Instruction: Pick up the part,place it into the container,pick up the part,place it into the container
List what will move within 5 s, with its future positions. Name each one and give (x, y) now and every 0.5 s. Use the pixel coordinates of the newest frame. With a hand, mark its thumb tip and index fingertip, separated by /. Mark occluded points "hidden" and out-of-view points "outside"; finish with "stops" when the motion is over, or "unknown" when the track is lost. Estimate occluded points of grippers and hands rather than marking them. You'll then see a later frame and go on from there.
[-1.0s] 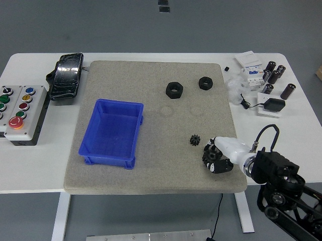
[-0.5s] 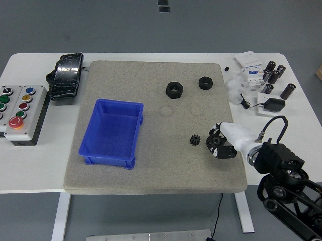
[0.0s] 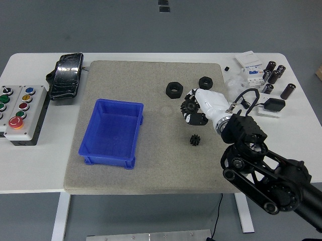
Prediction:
large black gear: (190, 107) (142, 116) (120, 121) (99, 146) (92, 154) stops
small black gear: (195, 140) hidden hidden hidden (195, 140) (195, 140) (196, 139) (197, 136) (155, 117) (129, 124) (126, 129)
white and black robot hand: (184, 113)/(187, 98) (139, 125)/(138, 106) (119, 132)/(115, 111) (118, 135)/(114, 111) (163, 121)/(161, 95) (186, 140)/(187, 118) (192, 144)/(194, 131) (193, 141)/(195, 130) (153, 125)/(152, 111) (129, 132)/(124, 118) (125, 131)/(119, 106)

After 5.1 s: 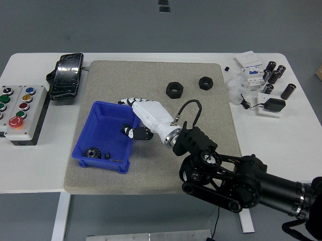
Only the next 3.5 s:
white and black robot hand: (125, 130)/(119, 102) (163, 118)/(163, 105) (254, 77)/(263, 59) (269, 68)/(277, 48) (252, 87)/(244, 67) (263, 86)/(248, 66) (263, 86)/(248, 66) (253, 82)/(244, 62)

